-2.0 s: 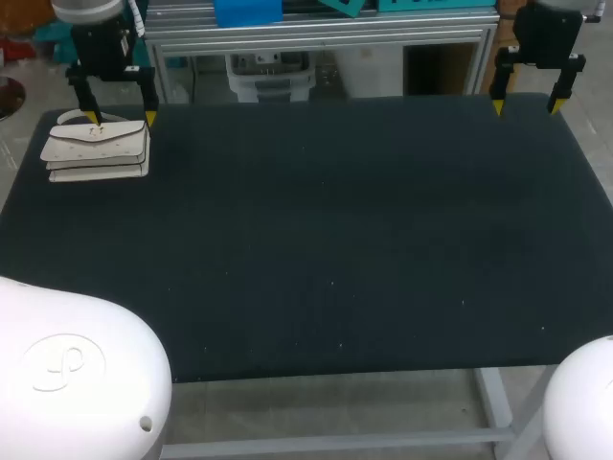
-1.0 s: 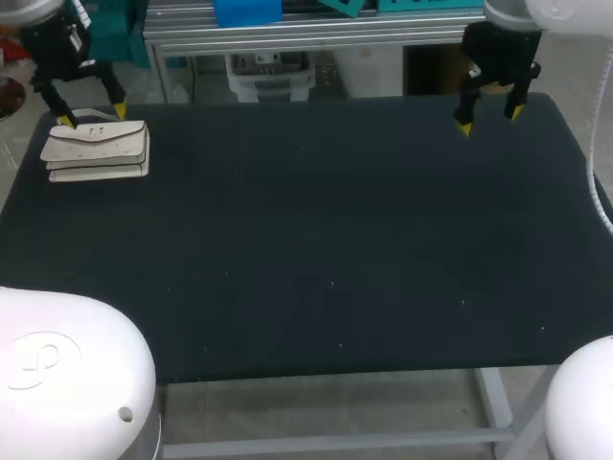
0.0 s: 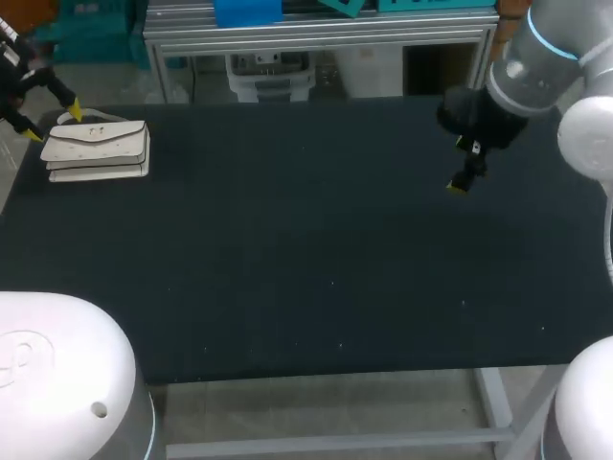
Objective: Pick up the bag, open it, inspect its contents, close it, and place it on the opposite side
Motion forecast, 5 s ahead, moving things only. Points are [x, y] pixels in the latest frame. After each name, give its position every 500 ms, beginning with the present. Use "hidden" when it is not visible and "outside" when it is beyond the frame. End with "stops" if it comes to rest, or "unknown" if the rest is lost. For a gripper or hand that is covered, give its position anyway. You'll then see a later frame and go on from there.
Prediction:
cream flap handbag: [97, 149] [97, 149] [97, 149] [108, 153] [122, 156] [136, 160] [167, 171] [187, 179] [203, 186] [245, 194] [288, 202]
robot's left gripper: [56, 123] [46, 126] [39, 133] [40, 142] [52, 146] [83, 148] [123, 155] [139, 153] [148, 161] [207, 177] [242, 184]
robot's right gripper: [459, 163] [442, 183] [434, 196] [431, 198] [428, 199] [425, 202] [421, 207] [411, 217] stops

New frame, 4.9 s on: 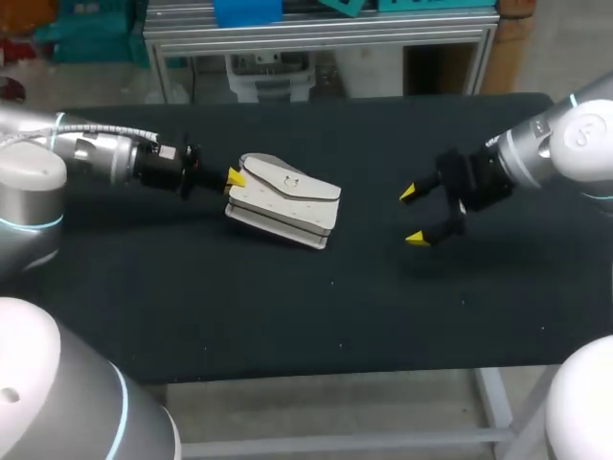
cream flap handbag: [284, 201] [307, 204] [316, 205] stops
robot's left gripper: [238, 183] [262, 193] [265, 195] [228, 184] [213, 168] [206, 158] [214, 157] [216, 154] [225, 161] [226, 172] [230, 174]
robot's right gripper: [411, 216] [411, 216] [411, 216] [411, 214] [410, 202] [402, 195] [388, 197] [378, 207] [365, 207] [355, 210] [350, 211]

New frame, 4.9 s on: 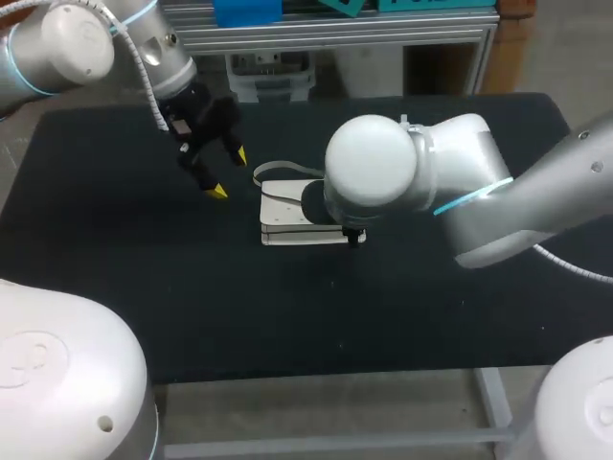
robot's left gripper: [231, 174] [231, 175] [234, 173] [241, 177] [257, 183] [273, 195] [282, 200] [291, 198] [291, 179] [281, 167] [283, 178]

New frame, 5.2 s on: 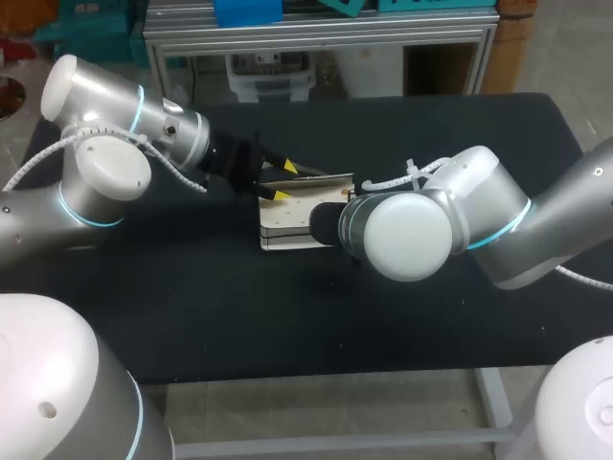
cream flap handbag: [312, 211] [312, 210] [312, 209] [312, 208] [308, 205] [301, 198] [302, 190] [306, 186] [319, 184] [324, 180] [326, 173]
robot's left gripper: [287, 181] [294, 180] [294, 172] [296, 171] [295, 167] [289, 154] [288, 145] [290, 138] [298, 136] [304, 129] [308, 120]
robot's right gripper: [350, 218] [350, 218] [350, 218] [350, 218] [349, 208] [364, 191] [369, 183] [373, 163] [368, 153] [363, 141] [358, 141]

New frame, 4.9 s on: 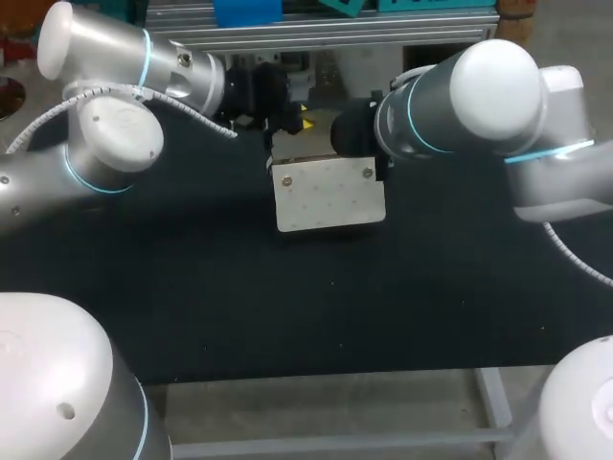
cream flap handbag: [327, 173] [326, 172] [324, 171] [322, 169] [320, 169] [319, 169] [315, 164] [320, 178] stops
robot's right gripper: [360, 140] [349, 147] [351, 167] [352, 165] [346, 170] [345, 172] [345, 170] [344, 155] [349, 155] [346, 155] [343, 157]

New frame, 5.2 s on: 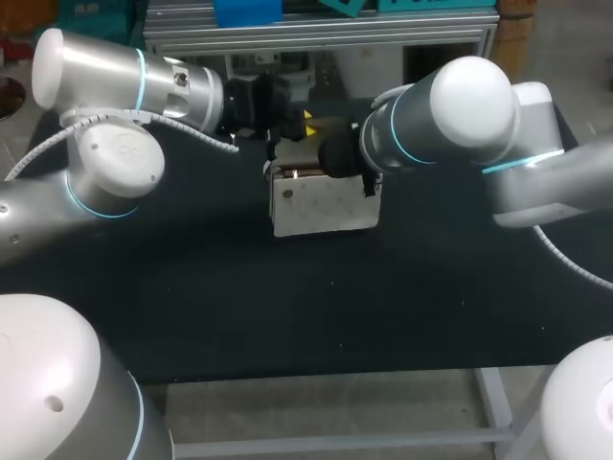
cream flap handbag: [324, 178] [316, 178] [317, 175] [313, 171] [312, 171] [312, 171] [318, 174] stops
robot's right gripper: [345, 160] [344, 163] [344, 168] [344, 166] [339, 163] [339, 163] [340, 155] [339, 166] [340, 167] [340, 172] [340, 176]

